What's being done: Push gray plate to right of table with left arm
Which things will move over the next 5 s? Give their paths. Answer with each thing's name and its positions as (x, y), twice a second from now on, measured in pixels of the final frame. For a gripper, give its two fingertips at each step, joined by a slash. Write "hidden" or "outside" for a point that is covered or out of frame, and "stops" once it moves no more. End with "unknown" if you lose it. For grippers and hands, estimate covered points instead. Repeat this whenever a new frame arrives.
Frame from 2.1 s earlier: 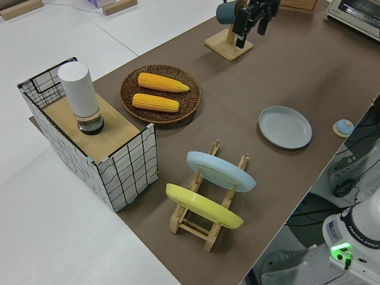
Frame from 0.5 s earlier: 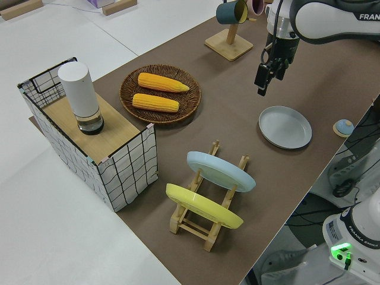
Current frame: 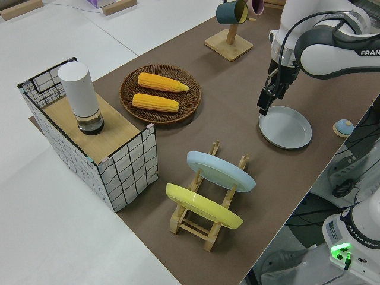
gray plate: (285, 127) (285, 127) (285, 127) (285, 127) (284, 128) (283, 127) (285, 120) (287, 111) (290, 103) (297, 94) (305, 84)
black robot gripper: (263, 114)/(280, 98) (263, 125)/(279, 109) (262, 136)/(278, 119) (262, 146)/(277, 130) (265, 142)/(269, 138) (265, 142)/(268, 138) (269, 135)/(272, 131) (273, 127)/(276, 124) (278, 119)/(280, 116) (286, 109)/(289, 106) (295, 99)/(297, 96)

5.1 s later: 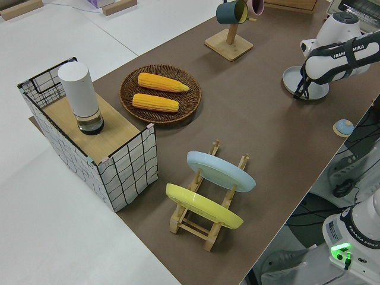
gray plate: (306, 83) (315, 75) (318, 70) (321, 65) stops
black robot gripper: (296, 98)/(298, 95) (306, 90)/(308, 87) (310, 84)/(312, 81) (314, 79)/(315, 76) (315, 76)/(318, 73) (314, 77)/(319, 71) (313, 79)/(321, 69) (310, 78)/(320, 65) (305, 74)/(316, 61) (295, 70)/(306, 57) (281, 67)/(294, 54)

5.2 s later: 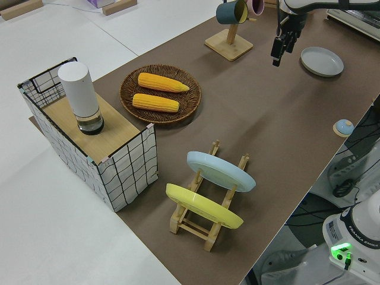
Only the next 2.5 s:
black robot gripper: (275, 65)/(289, 52) (266, 66)/(281, 52) (257, 67)/(274, 52) (254, 64)/(272, 49) (251, 62)/(270, 46) (248, 60)/(268, 43)

